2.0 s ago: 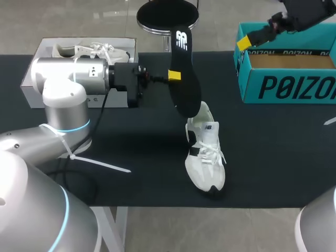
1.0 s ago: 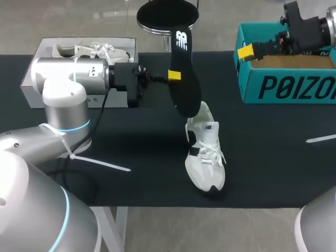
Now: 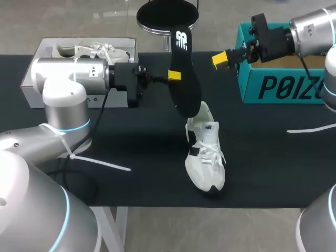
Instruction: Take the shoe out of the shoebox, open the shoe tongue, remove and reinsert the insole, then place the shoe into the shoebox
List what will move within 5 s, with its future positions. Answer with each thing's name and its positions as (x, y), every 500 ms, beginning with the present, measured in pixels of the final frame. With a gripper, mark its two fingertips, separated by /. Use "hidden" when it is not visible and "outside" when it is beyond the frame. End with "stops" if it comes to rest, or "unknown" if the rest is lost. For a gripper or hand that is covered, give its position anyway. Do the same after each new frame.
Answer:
black insole: (184, 74) (184, 74) (184, 74) (184, 74) (184, 74) (184, 74) (184, 73) (186, 74) (192, 76) (197, 77) (200, 79)
robot's left gripper: (180, 77)/(180, 77) (180, 77)/(180, 77) (180, 77)/(180, 77) (180, 77)/(180, 77) (180, 77)/(180, 77) (180, 77)/(180, 77) (180, 77)/(180, 77) (178, 76)/(176, 83) (159, 84)/(150, 98) (142, 86)/(133, 107) (142, 65)/(132, 89)
robot's right gripper: (213, 61)/(215, 66) (199, 66)/(202, 70) (191, 75)/(194, 80) (187, 75)/(190, 80) (183, 76)/(184, 77) (184, 76)/(184, 77) (184, 76)/(184, 77) (185, 76)/(186, 76) (192, 79)/(192, 80) (196, 80)/(196, 81) (199, 82)/(199, 82)

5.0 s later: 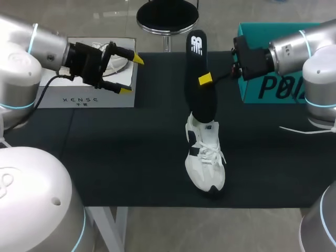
black insole: (200, 79) (201, 75) (206, 73) (208, 73) (209, 73) (211, 74) (205, 83) (201, 92) (200, 101) (202, 111) (202, 117)
robot's left gripper: (142, 65)/(132, 89) (143, 65)/(132, 90) (141, 71)/(128, 96) stops
robot's right gripper: (199, 82)/(199, 82) (200, 78)/(201, 79) (206, 76)/(206, 77) (214, 71)/(214, 71) (216, 72)/(217, 72) (210, 77)/(210, 77) (205, 89)/(205, 89) (199, 94)/(200, 94) (199, 104)/(199, 104) (202, 116)/(202, 116) (201, 125)/(201, 125)

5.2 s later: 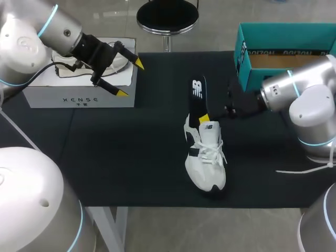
black insole: (201, 118) (202, 118) (203, 120) (202, 128) (202, 131) (203, 134) (202, 136) (202, 142) (204, 146) (206, 147) (206, 148)
robot's right gripper: (200, 123)/(202, 123) (199, 113)/(202, 114) (201, 111)/(201, 111) (200, 120)/(200, 120) (200, 127)/(200, 128) (201, 118)/(204, 120) (203, 113)/(204, 114) (201, 123)/(202, 123) (203, 130)/(204, 131) (203, 118)/(210, 121) (201, 119)/(205, 121)

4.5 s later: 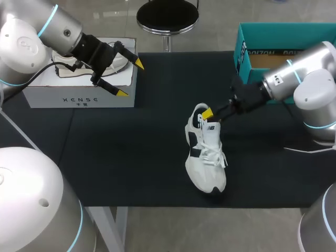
robot's right gripper: (203, 118)/(210, 121) (201, 119)/(205, 121) (203, 126)/(204, 126) (202, 132)/(203, 132) (200, 126)/(204, 129) (199, 121)/(206, 124) (199, 116)/(207, 118) (199, 113)/(208, 115) (198, 115)/(208, 116) (200, 109)/(211, 109) (205, 102)/(217, 103)

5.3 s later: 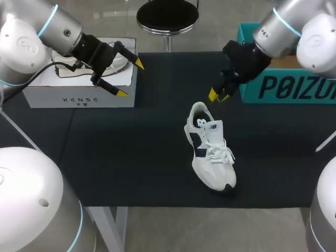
robot's right gripper: (210, 99)/(218, 100) (204, 102)/(204, 102) (195, 103)/(196, 103) (199, 107)/(200, 107) (196, 113)/(196, 113) (196, 120)/(196, 120) (192, 127)/(193, 127) (198, 122)/(198, 122) (203, 120)/(203, 120) (202, 122)/(203, 122) (202, 126)/(202, 126)

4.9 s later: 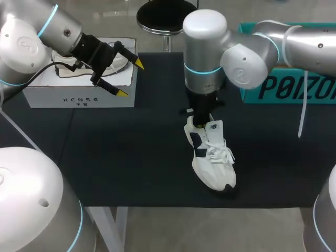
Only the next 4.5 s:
robot's right gripper: (201, 128)/(201, 128) (208, 120)/(208, 120) (207, 122)/(207, 122) (207, 117)/(208, 117) (207, 122)/(208, 122) (205, 124)/(206, 123) (203, 131)/(203, 131) (203, 132)/(204, 132) (204, 127)/(204, 127) (203, 127)/(203, 127)

